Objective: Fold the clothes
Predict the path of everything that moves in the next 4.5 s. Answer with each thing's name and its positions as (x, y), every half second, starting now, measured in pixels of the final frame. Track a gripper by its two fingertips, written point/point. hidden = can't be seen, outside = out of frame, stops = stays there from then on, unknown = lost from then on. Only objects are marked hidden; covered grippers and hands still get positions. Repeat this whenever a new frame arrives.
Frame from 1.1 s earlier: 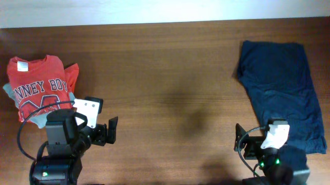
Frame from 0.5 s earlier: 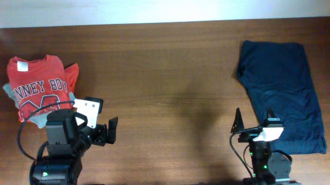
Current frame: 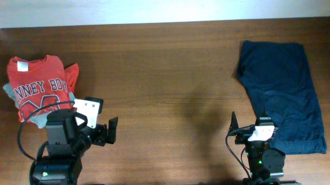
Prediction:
robot's left gripper: (88, 113)/(117, 118) (88, 113)/(117, 118) (87, 116)/(116, 122) (92, 118)/(120, 124) (88, 116)/(117, 120) (83, 118)/(112, 119) stops

